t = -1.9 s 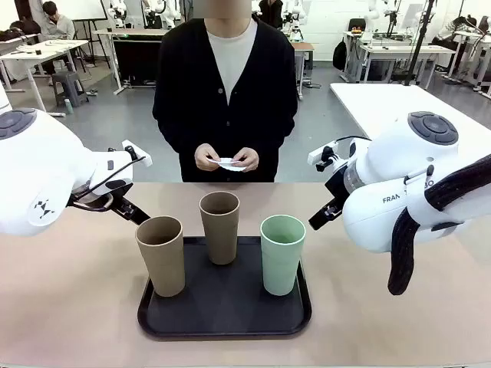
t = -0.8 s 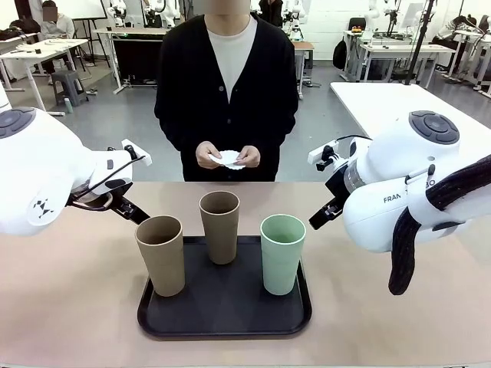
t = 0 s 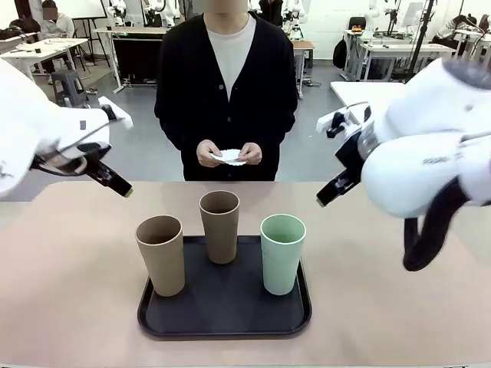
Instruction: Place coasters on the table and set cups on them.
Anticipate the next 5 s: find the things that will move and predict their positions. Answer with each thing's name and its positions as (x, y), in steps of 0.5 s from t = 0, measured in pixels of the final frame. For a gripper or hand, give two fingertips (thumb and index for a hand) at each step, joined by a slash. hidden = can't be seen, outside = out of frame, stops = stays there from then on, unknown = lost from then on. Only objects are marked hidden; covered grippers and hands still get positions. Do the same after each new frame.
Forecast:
white scalloped coaster: (227, 156) (223, 159) (225, 157) (226, 157) (226, 157) (226, 157) (226, 157) (226, 157) (229, 159) (227, 200) (228, 208)
hand on the left: (221, 156)/(220, 163) (215, 156)/(217, 163) (214, 156)/(220, 165) (216, 157)/(220, 164) (219, 157)/(219, 164) (218, 157)/(219, 164) (218, 156)/(219, 164) (218, 157)/(218, 164) (213, 157)/(216, 163) (214, 189)/(208, 195) (226, 175)/(222, 181)
hand on the right: (239, 155)/(237, 159) (239, 155)/(244, 162) (239, 155)/(241, 162) (239, 156)/(241, 163) (238, 157)/(241, 164) (237, 157)/(241, 164) (236, 156)/(241, 163) (237, 156)/(241, 163) (243, 157)/(244, 163) stops
robot's left gripper: (128, 195)/(101, 176) (81, 238)/(57, 213) (70, 239)/(45, 213) (53, 204)/(35, 198) outside outside outside outside stops
robot's right gripper: (349, 186)/(321, 203) (419, 203)/(390, 229) (427, 207)/(398, 233) (445, 213)/(421, 217) (484, 218)/outside outside outside stops

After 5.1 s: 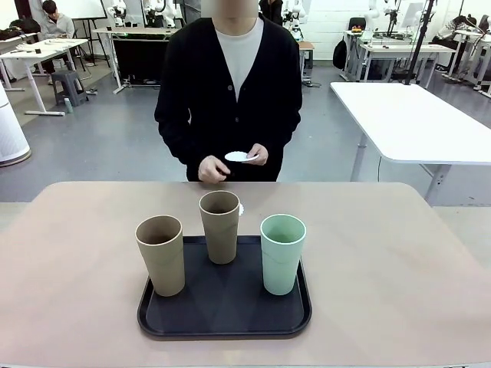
white scalloped coaster: (242, 156) (231, 164) (222, 165) (226, 163) (230, 161) (232, 160) (232, 160) stops
hand on the left: (229, 172)/(225, 178) (224, 163)/(219, 170) (215, 164)/(210, 171) (219, 163)/(215, 170) (222, 161)/(220, 168) (225, 160)/(223, 167) (224, 159)/(223, 166) stops
hand on the right: (248, 156)/(248, 162) (237, 163)/(242, 168) (227, 163)/(232, 169) (231, 161)/(235, 167) (235, 160)/(238, 165) (237, 158)/(240, 164) stops
robot's left gripper: outside outside (28, 220)/(29, 205) (62, 237)/(61, 213) (60, 238)/(60, 214) (68, 227)/(83, 199) (94, 247)/(118, 218) (96, 243)/(121, 217) (95, 244)/(120, 218) (95, 244)/(120, 218) (90, 259)/(117, 230)

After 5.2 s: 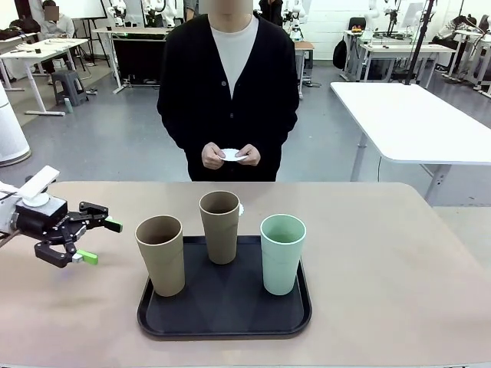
robot's left gripper: (95, 261)/(120, 231) (111, 264)/(133, 237) (131, 263)/(153, 238) (139, 270)/(163, 244) (146, 276)/(173, 249) (149, 276)/(178, 248) (150, 275)/(179, 248) (153, 281)/(181, 254) (158, 285)/(187, 259) (161, 288)/(190, 261) (181, 278)/(184, 274)

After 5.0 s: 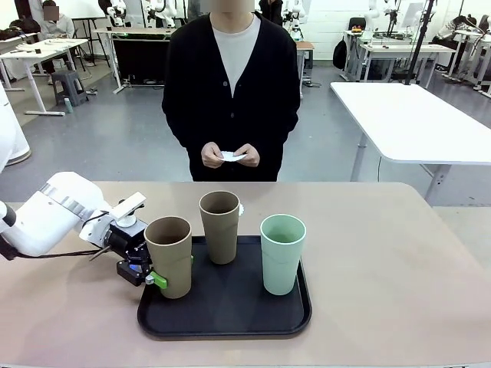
brown plastic cup: (169, 256) (148, 234) (127, 212) (106, 189) (104, 181) (118, 163) (162, 128) (176, 126) (186, 131) (198, 141) (210, 152)
robot's left gripper: (181, 278)/(184, 274) (183, 276)/(184, 275) (158, 285)/(183, 263) (111, 230)/(141, 205) (106, 217)/(134, 194) (115, 199)/(141, 178) (166, 154)/(181, 141) (182, 148)/(194, 136) (191, 154)/(200, 142) (206, 159)/(209, 147) (218, 174)/(221, 161)

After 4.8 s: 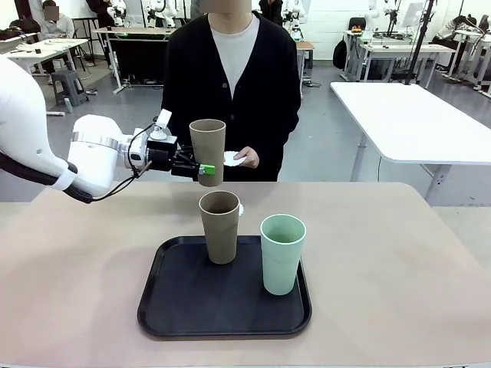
brown plastic cup: (209, 151) (211, 154) (211, 157) (213, 160) (217, 165) (221, 174) (228, 178) (229, 180) stops
robot's left gripper: (215, 169)/(217, 157) (219, 174)/(222, 162) (218, 176)/(221, 163) (219, 178)/(222, 166) (224, 184)/(226, 171) (228, 192)/(230, 179) (234, 196)/(235, 183) (236, 198)/(237, 185) (236, 197)/(237, 184) (235, 201)/(236, 188) (235, 201)/(236, 189)

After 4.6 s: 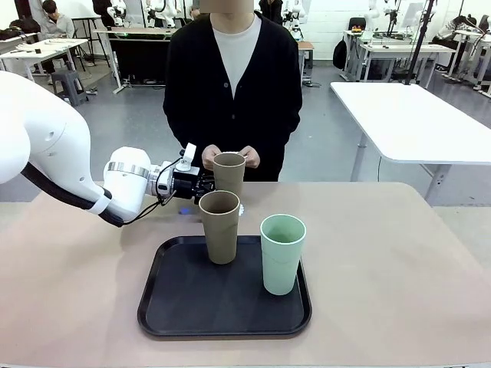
robot's left gripper: (235, 201)/(236, 188) (235, 201)/(236, 189) (235, 202)/(236, 189) (233, 203)/(235, 188) (231, 208)/(234, 192) (228, 205)/(230, 190) (223, 202)/(226, 187) (219, 206)/(222, 190) (211, 206)/(215, 191) (170, 198)/(171, 179) (153, 225)/(158, 198)

